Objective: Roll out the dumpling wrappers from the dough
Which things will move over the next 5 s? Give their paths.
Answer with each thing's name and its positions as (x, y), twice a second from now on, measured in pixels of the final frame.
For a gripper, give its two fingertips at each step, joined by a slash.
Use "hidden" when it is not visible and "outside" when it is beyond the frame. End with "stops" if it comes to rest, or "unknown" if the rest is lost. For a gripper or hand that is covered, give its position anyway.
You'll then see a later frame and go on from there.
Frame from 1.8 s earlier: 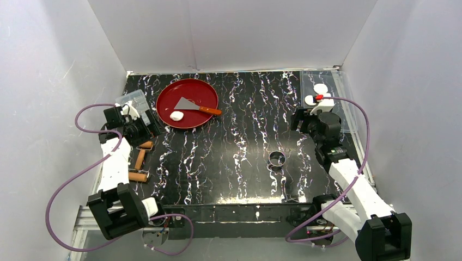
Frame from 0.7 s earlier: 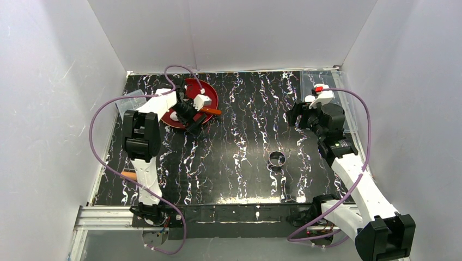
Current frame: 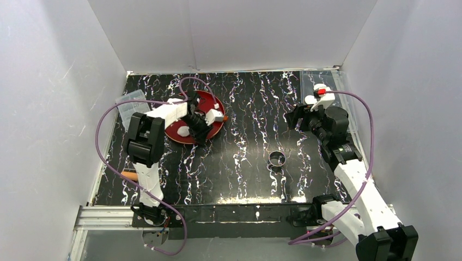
red round tray: (193, 117) (214, 137) (223, 147) stops
scraper with orange handle: (205, 115) (222, 139) (230, 150) (230, 149) (230, 149) (235, 144) (239, 138) stops
white dough lump: (184, 131) (199, 149) (207, 157) stops
wooden dough roller: (134, 164) (134, 164) (138, 164) (142, 164) (141, 164) (141, 160) (142, 158) (144, 157) (149, 155) (168, 141) (183, 132)
left gripper: (199, 137)/(203, 143) (212, 162)/(213, 170) (204, 164)/(210, 169) (179, 147)/(189, 146) (142, 144)/(151, 142) (135, 150)/(146, 149) (137, 154)/(149, 154) (140, 153)/(149, 154) (145, 149)/(153, 150) (164, 140)/(171, 137) (179, 134)/(185, 128)
right gripper: (289, 128)/(302, 130) (269, 133)/(280, 137) (250, 143)/(259, 143) (238, 157)/(248, 151) (239, 158)/(246, 153) (242, 151)/(248, 146) (245, 144)/(250, 140) (245, 143)/(251, 138) (242, 135)/(251, 130) (219, 114)/(230, 113) (201, 108)/(212, 109)

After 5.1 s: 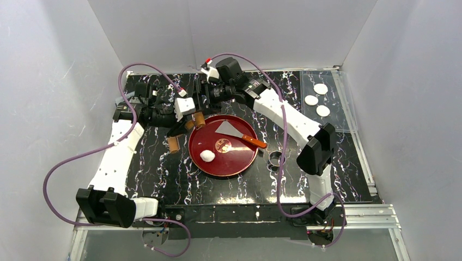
wooden dough roller: (184, 133) (187, 125) (187, 123) (196, 125) (209, 125) (218, 129) (225, 133) (230, 138) (232, 136) (224, 141) (218, 146)
left gripper: (180, 133)/(187, 128) (182, 127)/(188, 122) (181, 126)/(188, 120) (180, 136)/(193, 127) (183, 142)/(197, 135) (185, 145)/(191, 142) (182, 148)/(190, 145) (178, 145)/(186, 143) (169, 134)/(179, 131) (181, 142)/(190, 140) (183, 147)/(192, 145)
right gripper: (200, 111)/(211, 112) (200, 111)/(210, 112) (201, 111)/(209, 112) (206, 116)/(214, 118) (217, 118)/(225, 118) (224, 123)/(232, 121) (230, 128)/(238, 126) (233, 133)/(242, 130) (235, 132)/(244, 130) (227, 135)/(235, 134) (221, 139)/(229, 138)

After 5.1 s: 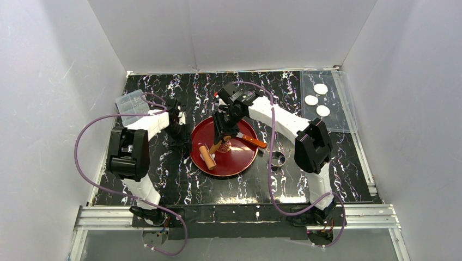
wooden dough roller: (216, 148) (216, 148) (214, 146) (216, 146) (218, 146) (215, 146) (218, 146) (215, 146) (225, 143) (226, 135) (222, 135)
right gripper: (219, 140)/(227, 139) (219, 140)/(227, 138) (217, 138)/(225, 138) (220, 138)/(228, 138) (222, 138)/(230, 137) (220, 138)/(228, 138) (223, 139)/(231, 138) (220, 138)/(228, 137) (230, 137)/(237, 135) (228, 128)/(236, 127) (223, 128)/(231, 127)

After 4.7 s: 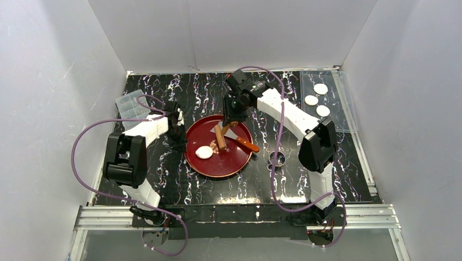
wooden dough roller: (226, 131) (218, 139) (212, 144) (210, 145) stops
right gripper: (227, 124)/(235, 123) (220, 131)/(228, 130) (215, 137)/(223, 135) (212, 137)/(220, 136) (210, 138)/(218, 137) (215, 137)/(223, 137) (212, 139)/(220, 137) stops

